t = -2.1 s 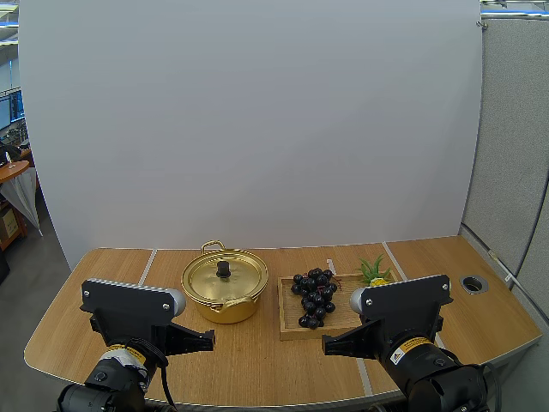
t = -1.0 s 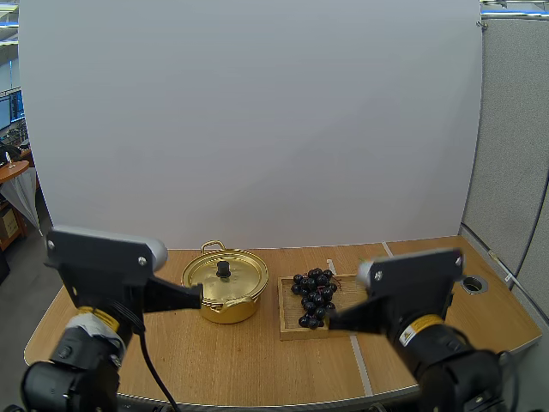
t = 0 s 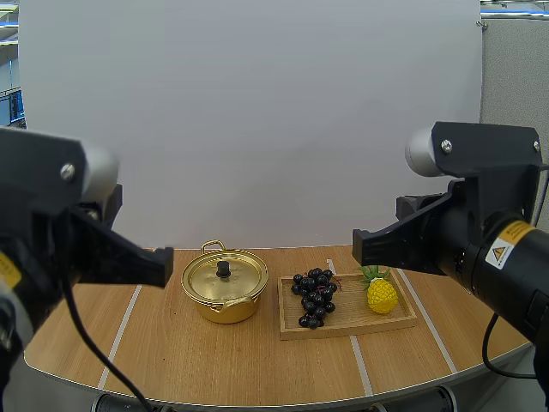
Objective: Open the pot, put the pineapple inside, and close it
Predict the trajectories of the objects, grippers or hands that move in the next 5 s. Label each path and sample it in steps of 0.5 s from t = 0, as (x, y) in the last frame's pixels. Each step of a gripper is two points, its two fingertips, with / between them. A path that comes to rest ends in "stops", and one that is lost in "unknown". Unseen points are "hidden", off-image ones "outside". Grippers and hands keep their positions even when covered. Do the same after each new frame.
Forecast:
gold pot lid with black knob: (225, 276) (225, 276) (225, 276) (225, 276) (225, 276) (225, 276) (225, 276) (224, 275) (219, 225) (202, 101) (179, 20)
left gripper: (93, 203)/(112, 206) (115, 222)/(141, 228) (137, 241)/(169, 250) (159, 255)/(190, 268) (182, 260)/(208, 277) (206, 250)/(223, 264) (212, 266)/(226, 277) (216, 269)/(225, 276) (210, 218)/(219, 226) (191, 92)/(202, 100) (175, 15)/(188, 22)
right gripper: (400, 208)/(409, 207) (382, 231)/(411, 229) (364, 254)/(413, 252) (357, 264)/(413, 261) (357, 264)/(413, 261) (357, 264)/(413, 261) (357, 264)/(413, 261) (357, 264)/(413, 261) (357, 264)/(413, 261) (357, 264)/(413, 261) (363, 262)/(418, 259)

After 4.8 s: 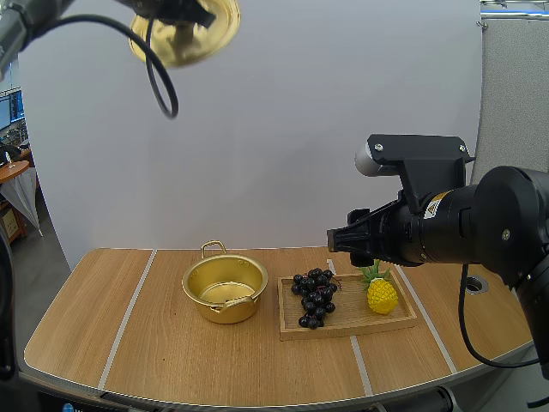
gold pot lid with black knob: (184, 27) (170, 10) (161, 0) stops
yellow toy pineapple: (380, 290) (380, 290) (380, 290) (380, 290) (380, 290) (380, 291) (379, 291) (366, 280) (332, 254) (298, 227) (263, 229)
right gripper: (357, 264)/(413, 261) (371, 260)/(424, 257) (379, 260)/(428, 256) (376, 265)/(420, 260) (373, 272)/(413, 266) (368, 281)/(407, 276) (363, 291)/(401, 285) (347, 289)/(385, 282) (316, 268)/(352, 260) (285, 248)/(319, 238) (252, 249)/(284, 238)

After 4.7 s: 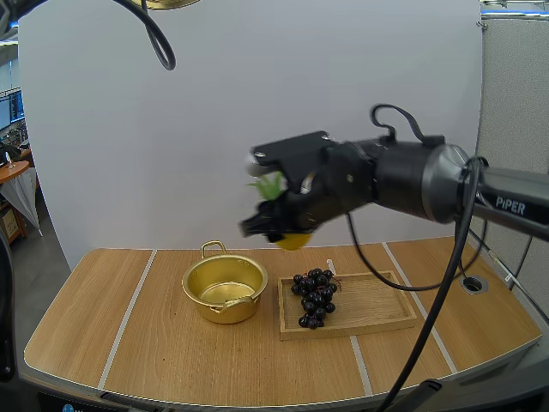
yellow toy pineapple: (284, 216) (249, 238) (221, 258) (226, 274) (230, 289) stops
right gripper: (273, 239)/(306, 229) (238, 255)/(269, 244) (210, 270)/(240, 259) (215, 284)/(246, 272) (220, 298)/(251, 284) (215, 267)/(251, 256) (243, 222)/(289, 208) (293, 233)/(335, 222) (328, 279)/(349, 275) (352, 293)/(359, 290) (353, 293)/(359, 290)

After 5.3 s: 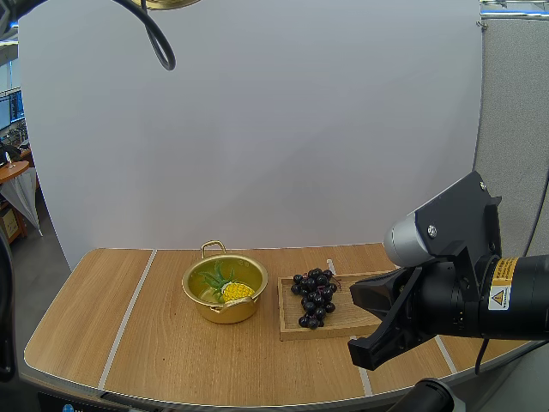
gold pot lid with black knob: (160, 0) (179, 23) (184, 129) (203, 192) (215, 235) (219, 250) (223, 266) (225, 275) stops
left gripper: outside (169, 13)/(182, 21) (175, 118)/(187, 126) (193, 183)/(204, 190) (206, 228)/(216, 235) (210, 243)/(220, 250) (214, 259)/(224, 266) (213, 261)/(225, 270) (197, 225)/(217, 239) (157, 134)/(190, 156) (121, 127)/(168, 152)

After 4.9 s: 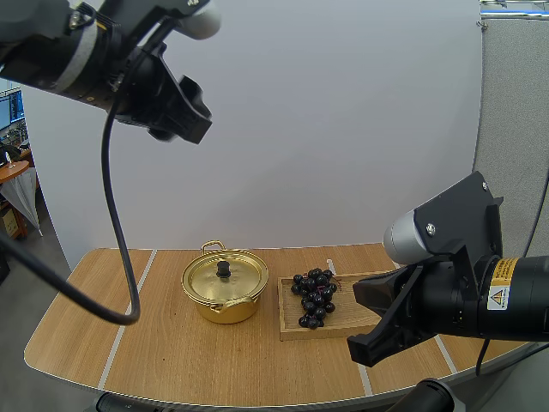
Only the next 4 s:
left gripper: (113, 112)/(164, 139) (151, 189)/(185, 202) (148, 211)/(173, 221) (144, 234)/(161, 240) (141, 257)/(149, 259) (147, 289)/(153, 291) (151, 312)/(156, 313) (152, 318)/(157, 318) (152, 318)/(157, 318)
right gripper: (354, 291)/(361, 288) (372, 281)/(379, 278) (379, 278)/(386, 276) (386, 276)/(392, 275) (393, 274)/(399, 273) (386, 298)/(391, 298) (382, 314)/(387, 313) stops

